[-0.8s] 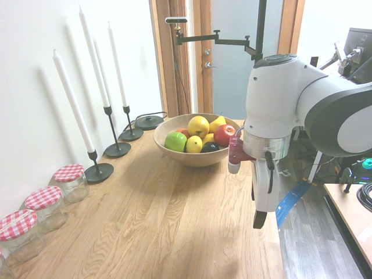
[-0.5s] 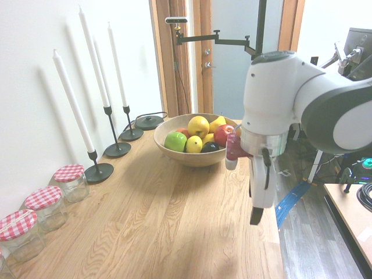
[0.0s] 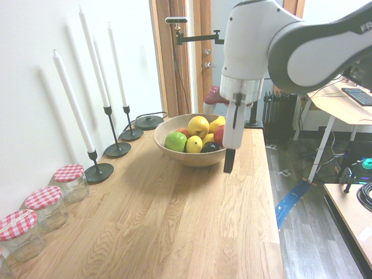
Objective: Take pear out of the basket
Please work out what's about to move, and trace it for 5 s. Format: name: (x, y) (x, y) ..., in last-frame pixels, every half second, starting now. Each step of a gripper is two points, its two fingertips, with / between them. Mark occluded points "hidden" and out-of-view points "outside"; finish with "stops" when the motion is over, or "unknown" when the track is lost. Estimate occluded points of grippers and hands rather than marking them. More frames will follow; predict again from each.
round yellow pear: (198, 127) (198, 127) (198, 127) (198, 127) (195, 123) (193, 121) (192, 120) (193, 118) (191, 95) (182, 88) (183, 118)
gripper: (231, 151)/(227, 169) (234, 117)/(228, 129) (228, 109)/(221, 119) (214, 109)/(207, 118) (209, 118)/(202, 127) (203, 118)/(197, 128) (196, 122)/(191, 132) (197, 123)/(193, 131) (194, 100)/(189, 108) (182, 87)/(177, 97) (186, 122)/(181, 136)

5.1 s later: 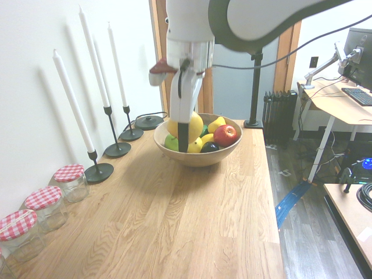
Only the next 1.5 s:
round yellow pear: (185, 127) (186, 167) (182, 179) (179, 189)
gripper: (188, 130)/(183, 145) (191, 167)/(186, 183) (187, 179)/(180, 195) (182, 180)/(176, 196)

